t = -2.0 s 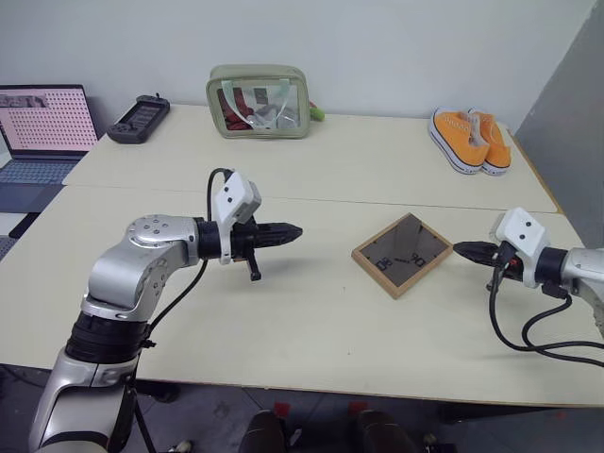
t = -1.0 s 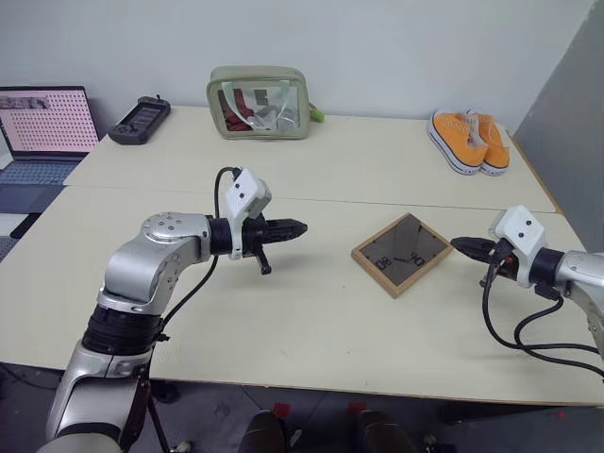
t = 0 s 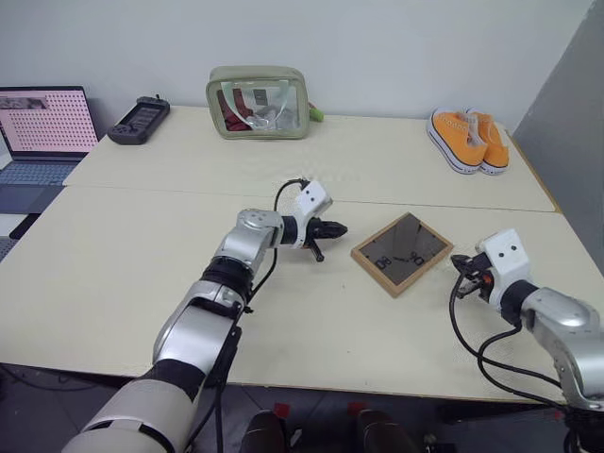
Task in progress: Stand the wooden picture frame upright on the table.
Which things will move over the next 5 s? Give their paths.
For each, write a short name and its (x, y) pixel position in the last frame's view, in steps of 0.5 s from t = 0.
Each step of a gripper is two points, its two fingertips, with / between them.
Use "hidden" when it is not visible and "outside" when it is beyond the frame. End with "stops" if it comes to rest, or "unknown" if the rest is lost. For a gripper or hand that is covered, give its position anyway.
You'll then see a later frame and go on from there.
wooden picture frame: (403, 255) (403, 255) (405, 257) (402, 257) (395, 253) (385, 249) (378, 249) (360, 254) (336, 263) stops
left gripper: (347, 230)/(346, 227) (357, 248)/(356, 245) (366, 245)/(365, 243) (363, 246)/(363, 243) (354, 256)/(353, 253) (338, 258)/(337, 256) (338, 242)/(337, 239) (329, 248)/(328, 246) (302, 253)/(301, 252) (292, 254)/(288, 257) (294, 271)/(289, 275)
right gripper: (450, 259)/(452, 256) (443, 256)/(444, 253) (441, 254)/(443, 251) (438, 262)/(440, 259) (428, 256)/(429, 253) (418, 245)/(420, 242) (407, 243)/(409, 240) (387, 251)/(389, 248) (373, 257)/(375, 254) (389, 253)/(391, 250) (393, 253)/(394, 251)

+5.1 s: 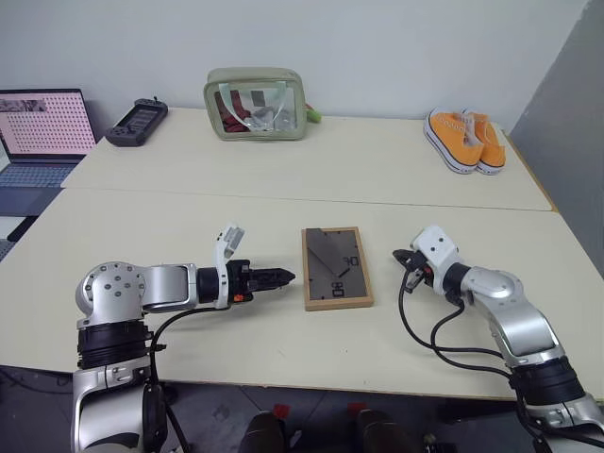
wooden picture frame: (335, 267) (335, 267) (335, 267) (335, 267) (335, 267) (329, 267) (324, 265) (325, 257) (319, 232) (315, 182) (324, 160)
left gripper: (295, 276)/(290, 279) (306, 273)/(299, 277) (312, 272)/(302, 280) (315, 272)/(303, 282) (318, 272)/(303, 284) (318, 271)/(303, 284) (317, 270)/(305, 281) (313, 263)/(306, 269) (306, 236)/(298, 239) (300, 196)/(289, 192) (306, 178)/(294, 171)
right gripper: (393, 254)/(394, 251) (391, 260)/(393, 258) (385, 261)/(387, 258) (379, 262)/(380, 259) (372, 263)/(374, 260) (358, 265)/(360, 262) (354, 263)/(356, 260) (359, 260)/(361, 257) (372, 248)/(374, 245) (382, 212)/(385, 209) (371, 176)/(378, 169)

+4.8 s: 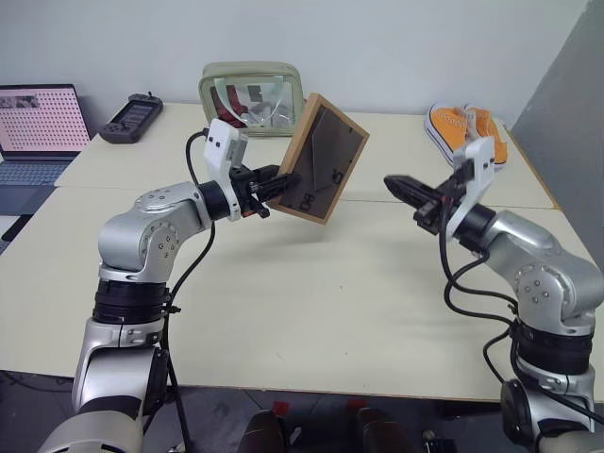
wooden picture frame: (318, 160) (334, 160) (337, 161) (327, 161) (327, 175) (337, 211) (343, 235) (343, 233) (346, 234) (348, 233) (342, 231)
left gripper: (301, 176)/(289, 171) (314, 179)/(301, 172) (317, 181)/(304, 174) (310, 178)/(297, 172) (310, 186)/(298, 182) (317, 214)/(307, 216) (322, 233)/(313, 237) (323, 230)/(314, 235) (327, 230)/(317, 234) (329, 225)/(319, 230) (321, 213)/(307, 217)
right gripper: (383, 180)/(387, 176) (352, 169)/(364, 158) (343, 164)/(359, 154) (349, 164)/(365, 152) (361, 167)/(373, 167) (385, 177)/(382, 203) (392, 187)/(384, 227) (380, 195)/(378, 233) (383, 198)/(384, 224) (383, 201)/(385, 220) (377, 201)/(380, 221)

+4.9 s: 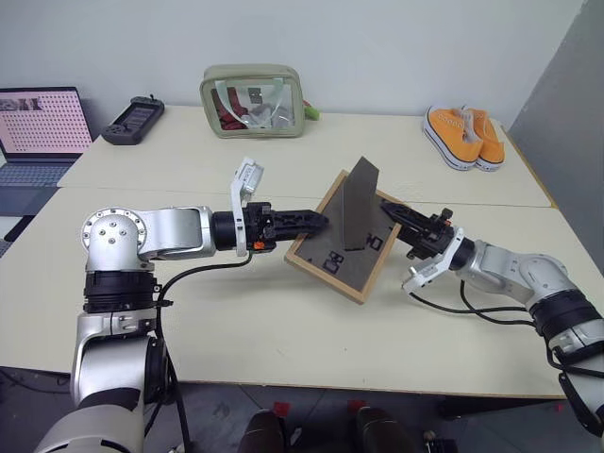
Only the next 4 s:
wooden picture frame: (344, 235) (331, 217) (328, 148) (329, 193) (330, 202) (330, 211) (334, 213) (338, 214) (341, 214)
left gripper: (329, 220)/(317, 227) (288, 186)/(266, 176) (269, 210)/(242, 192) (267, 224)/(239, 203) (265, 216)/(237, 196) (263, 208)/(236, 189) (264, 215)/(237, 196) (266, 226)/(240, 208) (266, 236)/(242, 218)
right gripper: (380, 204)/(383, 223) (366, 191)/(369, 213) (332, 197)/(350, 186) (328, 240)/(345, 228) (327, 247)/(344, 237) (326, 254)/(342, 245) (336, 261)/(352, 247) (348, 269)/(364, 247) (367, 279)/(382, 250)

